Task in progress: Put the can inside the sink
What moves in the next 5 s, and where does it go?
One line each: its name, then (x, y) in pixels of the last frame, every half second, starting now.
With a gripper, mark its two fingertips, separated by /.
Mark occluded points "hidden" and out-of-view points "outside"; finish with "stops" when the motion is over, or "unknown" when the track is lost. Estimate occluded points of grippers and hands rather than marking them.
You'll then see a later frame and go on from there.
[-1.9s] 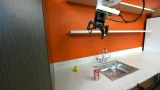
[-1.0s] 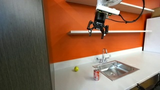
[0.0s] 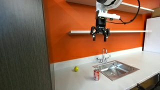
gripper: (104, 41)/(95, 41) (105, 44)/(96, 44) (106, 47)/(98, 48) (106, 50)/(98, 50) (104, 53)/(97, 54) (103, 57)/(96, 58) (103, 62)/(96, 63) (103, 66)/(96, 68) (101, 69)/(94, 71) (100, 69)/(94, 71) (100, 70)/(93, 72)

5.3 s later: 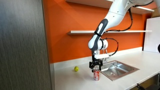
red soda can: (96, 75) (96, 75) (96, 75) (97, 73) (99, 70) (101, 67) (106, 65) (112, 66) (114, 68) (114, 70) (113, 72)
gripper: (100, 70)/(93, 72) (100, 71)/(93, 73) (99, 72)/(94, 73) (99, 71)/(94, 73) (97, 66)/(93, 66) (101, 62)/(96, 63) (109, 63)/(104, 63) (115, 64)/(109, 63) (117, 66)/(112, 65) (117, 68)/(112, 67) (115, 70)/(110, 69)

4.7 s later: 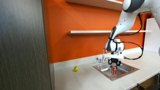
red soda can: (114, 70) (112, 73) (111, 74) stops
gripper: (116, 69)/(111, 68) (114, 71)/(109, 71) (114, 73)/(109, 72) (114, 74)/(109, 73) (114, 73)/(108, 72) (115, 73)/(108, 72) (114, 71)/(107, 70) (114, 68)/(106, 67) (112, 65)/(105, 65) (112, 65)/(104, 65) (113, 67)/(105, 67)

